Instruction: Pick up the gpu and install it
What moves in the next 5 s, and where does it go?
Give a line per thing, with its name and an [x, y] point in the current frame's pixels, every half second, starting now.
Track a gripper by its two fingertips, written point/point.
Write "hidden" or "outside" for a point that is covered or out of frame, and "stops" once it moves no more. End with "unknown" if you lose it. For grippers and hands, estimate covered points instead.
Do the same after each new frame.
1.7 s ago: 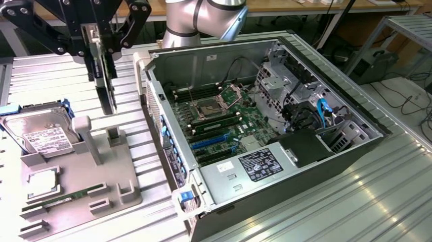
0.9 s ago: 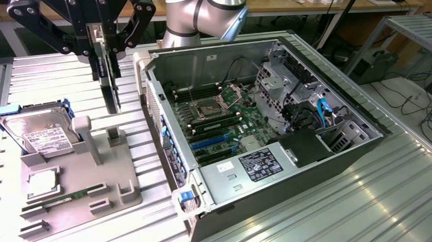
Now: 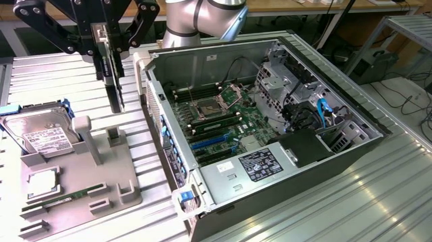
graphics card: [111, 69] [114, 69] [116, 69] [118, 68] [121, 68] [123, 68] [125, 67] [127, 67] [130, 67] [132, 66] [134, 66]
gripper: [119, 74]/[105, 76] [121, 74]/[107, 76] [122, 73]/[108, 75] [124, 73]/[110, 75] [127, 73]/[113, 75] [129, 73]/[115, 74] [130, 72]/[117, 74] [132, 72]/[119, 74] [134, 72]/[121, 74] [136, 71]/[123, 73] [139, 71]/[126, 73]

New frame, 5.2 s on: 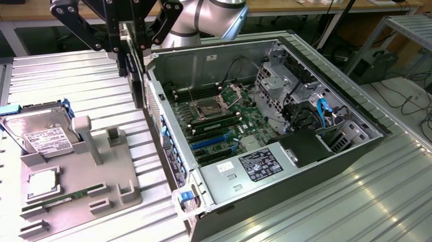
graphics card: [134, 66] [137, 66] [139, 66] [141, 65] [143, 65] [146, 65] [148, 65] [151, 65] [153, 65] [156, 65] [158, 65]
gripper: [140, 71]/[126, 73] [142, 71]/[129, 72] [144, 70]/[131, 72] [145, 70]/[132, 72] [147, 70]/[134, 72] [149, 69]/[136, 71] [152, 69]/[139, 71] [154, 69]/[141, 71] [156, 69]/[143, 70] [158, 68]/[145, 70] [160, 68]/[147, 70]

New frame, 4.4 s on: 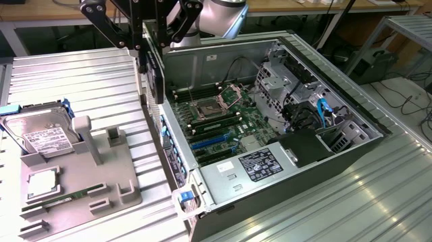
graphics card: [155, 65] [157, 65] [160, 65] [162, 65] [164, 65] [166, 65] [168, 65] [171, 65] [174, 65] [176, 65] [180, 64]
gripper: [158, 68]/[145, 70] [159, 68]/[147, 70] [161, 68]/[149, 69] [163, 67]/[151, 69] [166, 67]/[153, 69] [167, 67]/[155, 68] [169, 67]/[157, 68] [172, 66]/[160, 68] [174, 66]/[163, 67] [176, 66]/[164, 67] [180, 65]/[168, 67]

